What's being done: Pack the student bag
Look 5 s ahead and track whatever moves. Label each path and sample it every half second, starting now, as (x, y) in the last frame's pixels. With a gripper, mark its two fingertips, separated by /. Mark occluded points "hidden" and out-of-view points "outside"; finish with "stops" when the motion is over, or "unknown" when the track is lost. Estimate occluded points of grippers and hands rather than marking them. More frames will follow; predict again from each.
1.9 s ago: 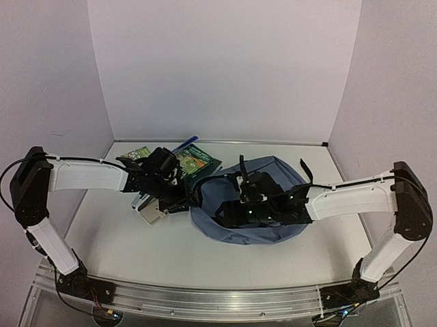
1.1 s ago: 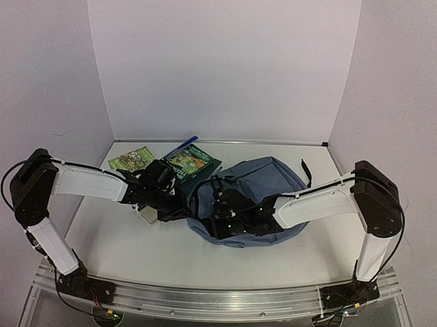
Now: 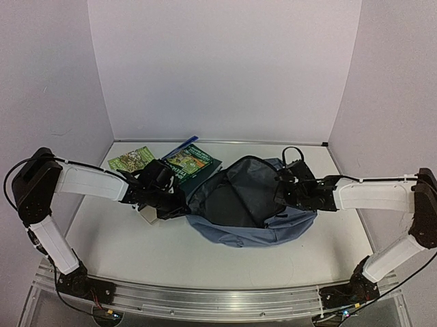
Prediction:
blue-grey backpack: (250, 203) (258, 200) (261, 199) (262, 202) (263, 202) (262, 198) (264, 202) stops
robot's left gripper: (189, 212)/(189, 212) (193, 201)/(193, 201) (200, 200)/(200, 200) (201, 200)/(201, 200) (201, 199)/(201, 199) (196, 194)/(196, 194) (198, 195)/(198, 195) (188, 194)/(201, 188) (172, 177)/(191, 172) (157, 142)/(179, 146) (163, 152)/(178, 161)
robot's right gripper: (277, 199)/(277, 199) (292, 194)/(292, 194) (287, 194)/(290, 196) (263, 179)/(283, 184) (263, 174)/(266, 174) (297, 161)/(297, 161) (294, 178)/(294, 178) (290, 171)/(300, 177) (286, 161)/(300, 169) stops

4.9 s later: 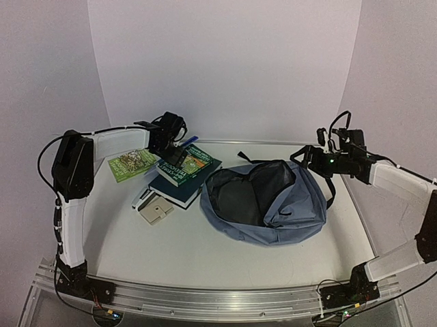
blue plastic folder: (171, 155) (171, 155) (165, 142) (181, 146) (205, 160) (223, 193) (228, 186) (235, 154) (233, 145) (227, 142) (218, 148)
robot's left gripper: (162, 151)/(180, 160) (165, 158)/(169, 161) (161, 153)/(161, 153) (160, 128)/(160, 128) (192, 161)/(192, 161) (204, 188)/(204, 188) (205, 188)/(205, 187) (181, 165)/(190, 162) (188, 148)/(191, 142) (190, 141)/(190, 138) (191, 142)/(191, 142)
robot's right gripper: (288, 160)/(302, 168) (290, 162)/(303, 170) (292, 162)/(305, 170) (298, 136)/(311, 144) (261, 147)/(271, 149) (251, 164)/(255, 166) (252, 175)/(251, 176) (262, 156)/(262, 156) (263, 137)/(263, 137) (255, 140)/(256, 141) (253, 141)/(255, 144)

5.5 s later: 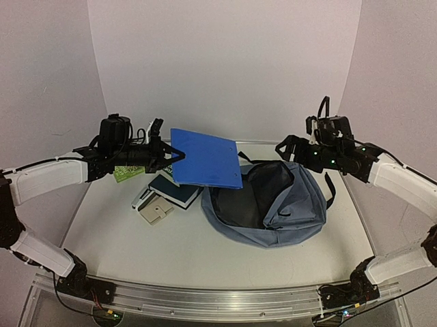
blue-grey backpack: (264, 203) (264, 203) (267, 193) (264, 192) (261, 192) (258, 192) (258, 196) (257, 200) stops
blue plastic folder: (206, 159) (208, 172) (216, 183) (233, 186) (250, 189) (263, 193) (263, 195) stops
robot's left gripper: (184, 155)/(184, 155) (186, 168)/(186, 168) (195, 177)/(195, 177) (220, 180)/(220, 180) (236, 183)/(236, 183) (246, 189)/(246, 189) (225, 194)/(238, 189) (182, 174)/(200, 167) (153, 171)/(171, 160) (148, 175)/(160, 160) (154, 176)/(163, 163)
robot's right gripper: (271, 153)/(292, 162) (272, 180)/(287, 184) (274, 158)/(274, 158) (267, 153)/(267, 153) (256, 150)/(256, 150) (248, 153)/(248, 153) (258, 167)/(258, 167) (279, 189)/(280, 190) (274, 178)/(292, 188) (284, 159)/(302, 171) (285, 156)/(302, 168)

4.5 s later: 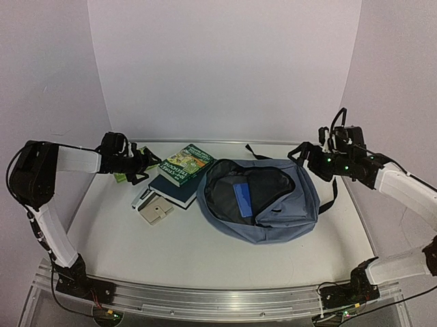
dark green 104-Storey Treehouse book: (185, 164) (185, 164) (185, 164) (184, 164) (189, 161) (198, 157) (204, 153) (208, 148) (215, 136) (213, 134) (206, 142)
robot's left gripper: (148, 175)/(160, 160) (154, 176)/(163, 163) (160, 170)/(166, 161) (162, 162)/(163, 159) (151, 136)/(152, 133) (170, 135)/(171, 134) (175, 132)/(175, 130) (176, 129)/(175, 127) (181, 135)/(178, 125) (189, 139)/(187, 133) (189, 143)/(189, 140)
robot's right gripper: (284, 159)/(302, 171) (285, 156)/(302, 168) (284, 157)/(300, 169) (284, 157)/(300, 169) (267, 140)/(284, 150) (240, 147)/(253, 155) (230, 151)/(235, 159) (227, 152)/(228, 153) (237, 136)/(237, 138) (233, 140)/(233, 142) (235, 144)/(247, 152)

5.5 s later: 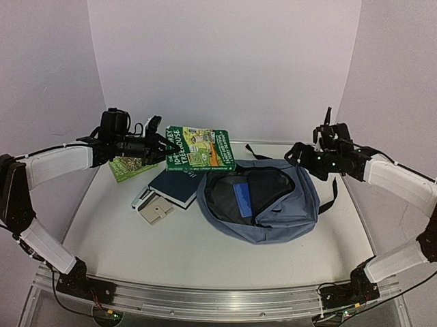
dark green 104-Storey Treehouse book: (200, 149) (200, 165) (218, 180) (232, 186) (249, 189) (259, 193) (256, 198) (259, 198) stops
robot's left gripper: (178, 152)/(180, 149) (180, 168)/(182, 165) (198, 184)/(200, 181) (214, 187)/(216, 184) (233, 191)/(236, 188) (241, 194)/(247, 191) (226, 202)/(239, 198) (238, 201)/(245, 199) (212, 178)/(229, 174) (136, 178)/(153, 167) (105, 171)/(117, 159)
robot's right gripper: (279, 160)/(299, 171) (277, 188)/(285, 192) (274, 162)/(274, 162) (255, 155)/(255, 155) (240, 157)/(240, 157) (238, 154)/(238, 154) (244, 159)/(244, 159) (248, 161)/(248, 161) (282, 173)/(282, 173) (286, 196)/(290, 200) (285, 171)/(300, 185)

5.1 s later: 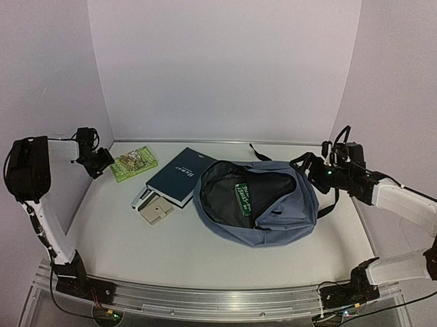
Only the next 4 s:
light green 65-Storey Treehouse book: (133, 164) (133, 164) (133, 164) (135, 163) (122, 161) (109, 158) (159, 137) (195, 139) (201, 170)
robot's left gripper: (102, 171)/(113, 161) (103, 163)/(112, 156) (108, 164)/(117, 158) (112, 160)/(114, 159) (113, 170)/(114, 169) (102, 141)/(103, 140) (137, 117)/(138, 116) (179, 115)/(179, 114) (189, 125)/(189, 124)
robot's right gripper: (286, 167)/(301, 181) (287, 168)/(301, 181) (288, 168)/(301, 181) (289, 167)/(302, 179) (291, 165)/(303, 177) (291, 157)/(302, 169) (256, 160)/(271, 170) (241, 161)/(254, 171) (230, 174)/(241, 184)

